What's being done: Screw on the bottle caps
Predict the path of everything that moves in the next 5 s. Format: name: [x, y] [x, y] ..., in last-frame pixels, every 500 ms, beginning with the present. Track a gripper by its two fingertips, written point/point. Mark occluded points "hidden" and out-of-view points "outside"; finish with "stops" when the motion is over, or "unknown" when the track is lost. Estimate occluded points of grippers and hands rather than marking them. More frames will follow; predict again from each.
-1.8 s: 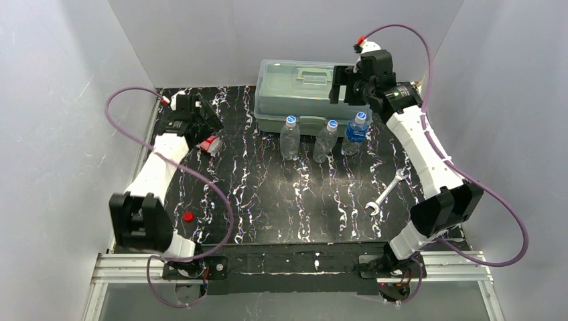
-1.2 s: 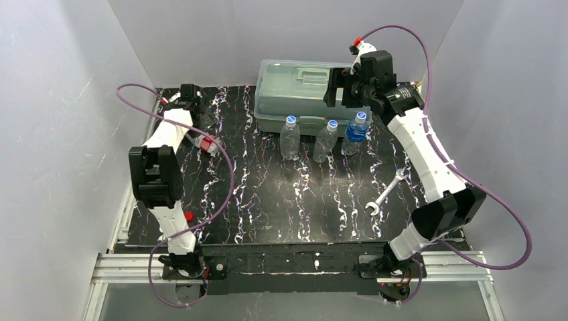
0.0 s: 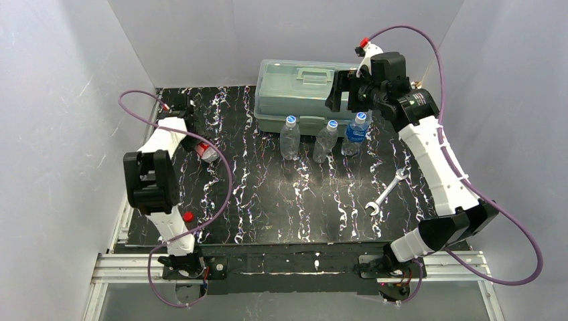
clear bottle with red label: [200, 145] [195, 131] [174, 115] [174, 106] [178, 105] [182, 105] [199, 112] [216, 120] [226, 144] [237, 168] [253, 175]
robot's left gripper: [194, 149]/[204, 142] [187, 131]/[199, 127] [160, 110]/[173, 102] [165, 106]/[177, 97] [165, 103]/[177, 94] [169, 103]/[181, 94] [178, 103]/[190, 96] [212, 123]/[226, 122] [220, 150]/[233, 154] [240, 170]/[249, 177] [256, 166]/[262, 178]
robot's right gripper: [327, 103]/[352, 101] [287, 131]/[310, 123] [243, 180]/[260, 168] [210, 208]/[220, 193] [190, 232]/[197, 215] [183, 226]/[190, 210] [187, 215]/[191, 208] [229, 201]/[234, 195] [262, 189]/[268, 184] [283, 164]/[291, 161] [277, 134]/[283, 133]

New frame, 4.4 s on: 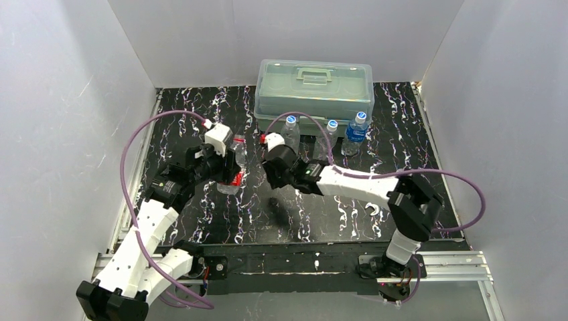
clear bottle with red label: [233, 166] [251, 175] [259, 171] [260, 175] [262, 180] [264, 185] [266, 187] [267, 188] [268, 187] [268, 185] [267, 181]
red bottle cap: hidden hidden [271, 136] [270, 143] [268, 150] [267, 156] stops
robot's left gripper: [228, 162]/[240, 167] [250, 168]/[257, 178] [258, 164]/[264, 176] [260, 163]/[265, 175] [261, 165]/[266, 177] [265, 171]/[269, 183] [266, 175]/[270, 186] [269, 178]/[272, 188] [270, 178]/[273, 188] [270, 176]/[273, 186] [271, 173]/[274, 184]
robot's right gripper: [269, 178]/[277, 174] [288, 139]/[295, 138] [272, 136]/[277, 136] [272, 142]/[277, 141] [270, 145]/[275, 144] [267, 156]/[273, 153] [268, 160]/[274, 156] [268, 163]/[275, 158] stops

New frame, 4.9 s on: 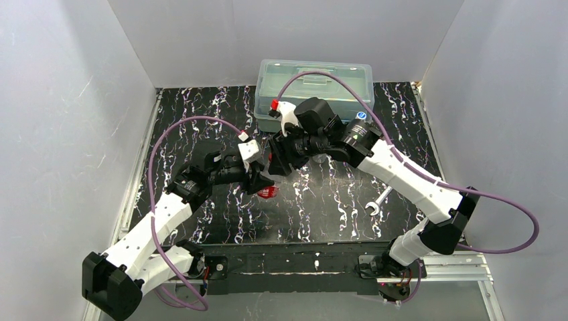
clear bottle with red label: [267, 182] [268, 180] [267, 178] [267, 184] [267, 187] [267, 187] [266, 189] [265, 189] [262, 186] [260, 181] [256, 171]
red bottle cap: [271, 158] hidden [273, 156] [274, 163] [272, 168] [272, 168] [272, 169] [272, 169] [270, 165] [267, 160] [263, 149]
robot's left gripper: [270, 171]/[274, 182] [268, 168]/[273, 178] [268, 170]/[273, 180] [270, 176]/[273, 187] [270, 178]/[273, 188] [270, 178]/[273, 189] [269, 178]/[272, 189] [266, 177]/[270, 188] [264, 175]/[268, 186] [255, 164]/[262, 174] [251, 157]/[259, 166]
robot's right gripper: [269, 171]/[280, 162] [268, 174]/[284, 160] [276, 162]/[290, 148] [267, 165]/[278, 151] [269, 165]/[280, 151] [268, 167]/[277, 155] [269, 166]/[275, 157] [268, 163]/[274, 156] [265, 163]/[272, 156] [262, 152]/[270, 149] [258, 143]/[267, 141]

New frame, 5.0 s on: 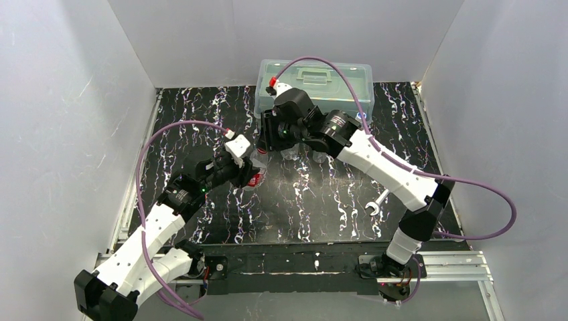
clear bottle with red label: [257, 171] [256, 163] [262, 179] [267, 195] [267, 198] [266, 199] [266, 199] [266, 199] [264, 192] [259, 178] [254, 165]
red bottle cap: [263, 149] hidden hidden [273, 171] [273, 174] [272, 175] [272, 176] [272, 175] [269, 168] [263, 155] [258, 143]
robot's left gripper: [251, 159]/[259, 168] [252, 151]/[260, 160] [259, 159]/[265, 168] [269, 177]/[272, 188] [272, 186]/[272, 197] [272, 188]/[272, 200] [272, 189]/[272, 201] [272, 189]/[272, 201] [272, 188]/[272, 200] [268, 178]/[271, 189] [253, 158]/[260, 167]
robot's right gripper: [258, 146]/[268, 144] [256, 143]/[273, 140] [270, 139]/[295, 129] [274, 157]/[290, 135] [275, 175]/[282, 148] [273, 177]/[278, 153] [270, 178]/[275, 157] [268, 179]/[272, 162] [268, 178]/[270, 168] [266, 170]/[270, 161] [257, 147]/[265, 143]

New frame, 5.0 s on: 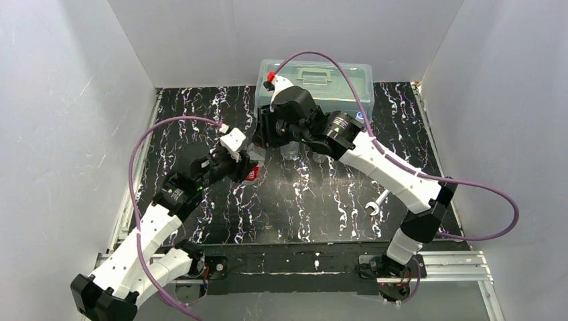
clear bottle with red label: [254, 165] [256, 167] [264, 189] [266, 196] [265, 197] [265, 197] [265, 194] [262, 186] [258, 178] [259, 183] [263, 193]
red bottle cap: [258, 143] [259, 145] [271, 167] [272, 173] [272, 174] [272, 175] [269, 171] [266, 164] [264, 155] [267, 160] [270, 169]
robot's left gripper: [249, 153]/[257, 161] [252, 156]/[259, 164] [268, 178]/[271, 189] [271, 186]/[272, 197] [271, 186]/[272, 198] [271, 186]/[271, 198] [268, 182]/[270, 194] [253, 159]/[260, 167] [249, 155]/[257, 163] [256, 166]/[262, 174] [265, 180]/[268, 190]
robot's right gripper: [254, 139]/[263, 136] [255, 136]/[277, 130] [268, 160]/[284, 137] [264, 187]/[269, 160] [266, 189]/[269, 165] [267, 184]/[268, 169] [264, 176]/[266, 167] [255, 149]/[263, 144] [253, 143]/[262, 140] [267, 137]/[292, 124] [273, 158]/[288, 134]

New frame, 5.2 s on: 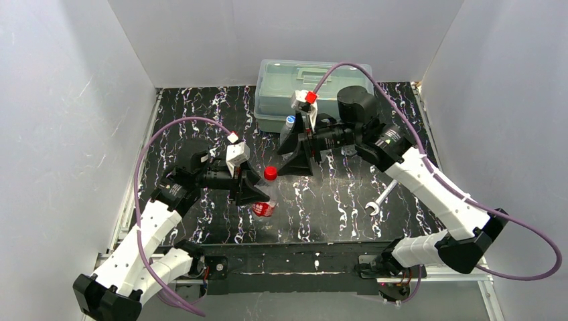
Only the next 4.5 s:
clear bottle with red label: [264, 197] [264, 196] [264, 197] [264, 194] [260, 185] [256, 177] [258, 179] [259, 178] [257, 164] [255, 149]
red bottle cap: [271, 172] [270, 171] [269, 172] [268, 169] [264, 160] [258, 151] hidden hidden hidden hidden
robot's left gripper: [269, 188]/[270, 197] [270, 186]/[270, 196] [270, 187]/[270, 197] [269, 184]/[270, 194] [258, 169]/[264, 177] [255, 166]/[261, 174] [258, 169]/[263, 177] [259, 167]/[265, 175] [240, 155]/[262, 171] [204, 168]/[232, 166]
robot's right gripper: [276, 170]/[277, 152] [271, 174]/[269, 159] [268, 174]/[266, 166] [266, 172]/[266, 164] [263, 156]/[268, 151] [257, 155]/[271, 148] [257, 156]/[269, 150] [258, 157]/[267, 153] [255, 151]/[264, 147] [249, 133]/[257, 128]

